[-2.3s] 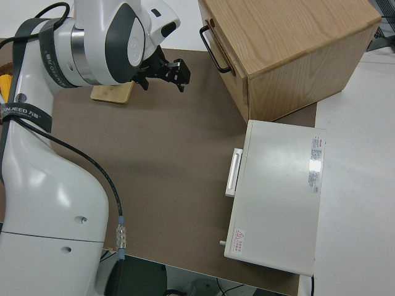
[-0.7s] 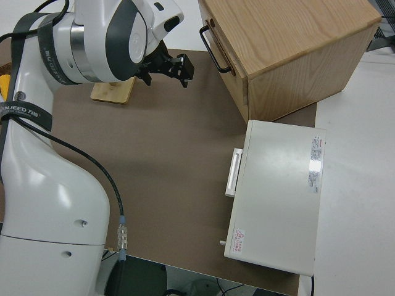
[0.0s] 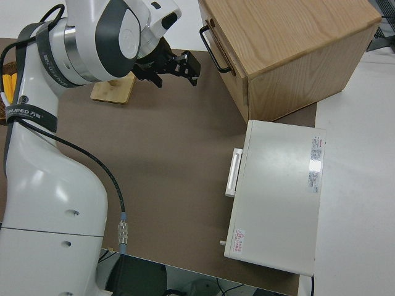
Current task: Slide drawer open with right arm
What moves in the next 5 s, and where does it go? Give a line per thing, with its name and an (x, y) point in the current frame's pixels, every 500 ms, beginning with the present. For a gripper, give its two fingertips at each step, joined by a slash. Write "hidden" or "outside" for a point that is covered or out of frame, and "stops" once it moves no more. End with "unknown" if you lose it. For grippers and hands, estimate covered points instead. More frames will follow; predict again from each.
wooden drawer with black handle: (260, 37) (260, 37) (260, 37) (260, 37) (260, 37) (260, 37) (260, 37) (260, 37) (260, 37) (247, 43) (232, 51)
robot's right gripper: (196, 83)/(163, 85) (196, 72)/(167, 82) (186, 61)/(165, 78) (180, 55)/(169, 75) (179, 50)/(178, 71) (188, 47)/(192, 67) (212, 34)/(216, 55) (217, 38)/(220, 51) (219, 42)/(220, 47) (208, 47)/(209, 51) (186, 56)/(188, 60)

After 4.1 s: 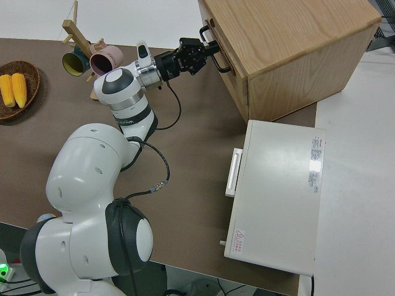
wooden drawer with black handle: (260, 37) (245, 44) (229, 52) (216, 58) (205, 63) (195, 68) (188, 71) stops
small green carton: hidden hidden hidden (195, 78) (184, 83) (173, 89) (166, 92) stops
robot's right gripper: (219, 42)/(220, 47) (205, 48)/(206, 52) (183, 57)/(185, 61) (159, 68)/(161, 71) (138, 78)/(140, 82) (134, 80)/(136, 83) (121, 74)/(130, 87) (115, 71)/(128, 89) (109, 77)/(116, 93) (97, 81)/(96, 93) (99, 81)/(86, 87)

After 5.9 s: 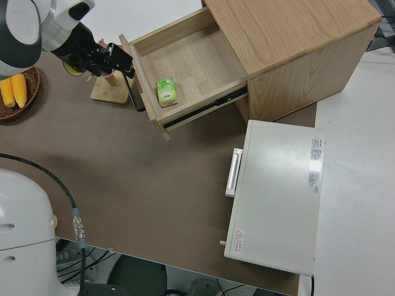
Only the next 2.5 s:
robot's right gripper: (131, 75)/(101, 74) (166, 83)/(132, 81) (192, 89)/(157, 87) (196, 88)/(162, 87) stops

